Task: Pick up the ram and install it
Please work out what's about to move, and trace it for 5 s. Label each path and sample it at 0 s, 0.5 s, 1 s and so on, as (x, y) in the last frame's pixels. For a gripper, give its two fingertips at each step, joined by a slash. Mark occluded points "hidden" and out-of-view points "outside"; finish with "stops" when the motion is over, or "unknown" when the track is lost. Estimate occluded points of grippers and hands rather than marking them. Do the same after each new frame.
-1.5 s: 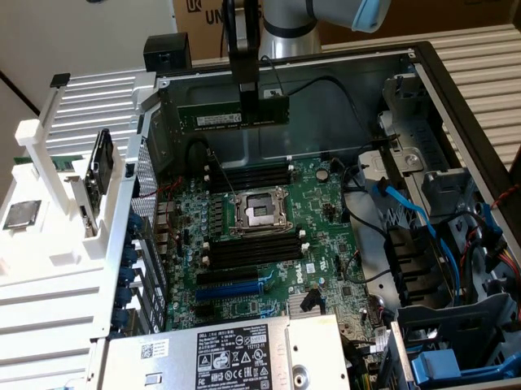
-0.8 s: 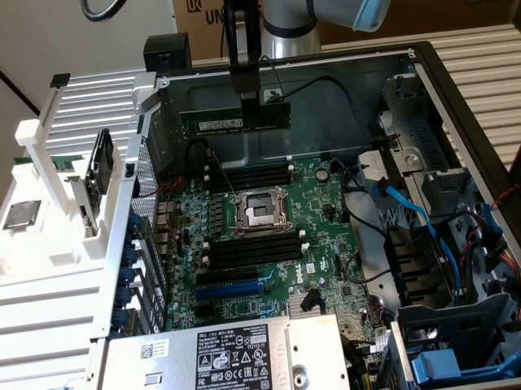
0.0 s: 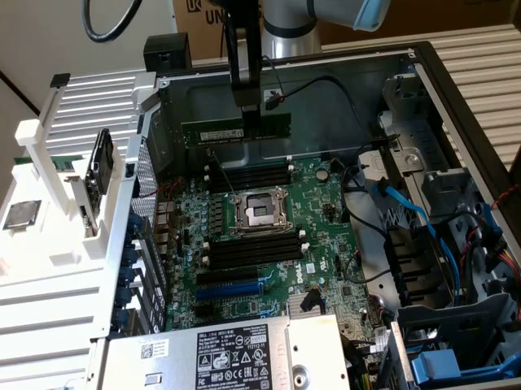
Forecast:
green RAM stick: (237, 131) (239, 140) (241, 148) (243, 155) (243, 157) (244, 162) (245, 169) (247, 179) (250, 188) (252, 195) (252, 198)
black robot gripper: (252, 128)/(252, 124) (255, 137)/(254, 133) (257, 146)/(256, 142) (259, 153)/(258, 149) (259, 154)/(258, 150) (259, 159)/(258, 155) (260, 167)/(259, 163) (262, 178)/(261, 174) (264, 186)/(263, 182) (266, 193)/(265, 189) (267, 196)/(266, 192)

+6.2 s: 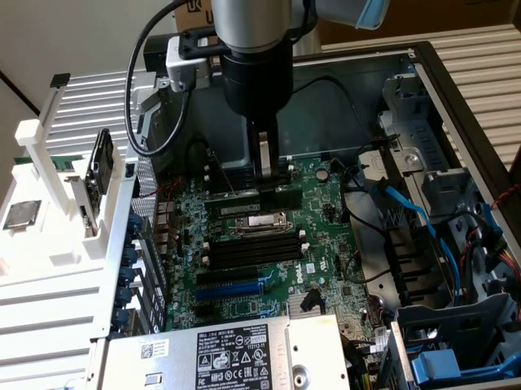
green RAM stick: (254, 205) (254, 207) (255, 210) (254, 213) (252, 217) (253, 221) (253, 224) (254, 227) (254, 230) (255, 233) (255, 235)
black robot gripper: (268, 203)/(267, 199) (268, 206)/(267, 202) (268, 209)/(267, 204) (267, 212)/(267, 208) (266, 215)/(265, 211) (267, 220)/(266, 216) (267, 223)/(266, 219) (268, 226)/(267, 222) (268, 229)/(267, 225) (269, 232)/(268, 227) (269, 234)/(268, 230)

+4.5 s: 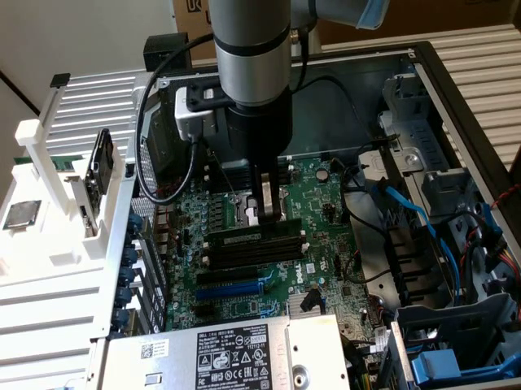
green RAM stick: (255, 233) (255, 235) (255, 238) (256, 240) (256, 240) stops
black robot gripper: (269, 232)/(268, 227) (269, 234)/(268, 230) (269, 236)/(268, 232) (269, 238)/(269, 234) (269, 239)/(269, 235) (269, 239)/(268, 235) stops

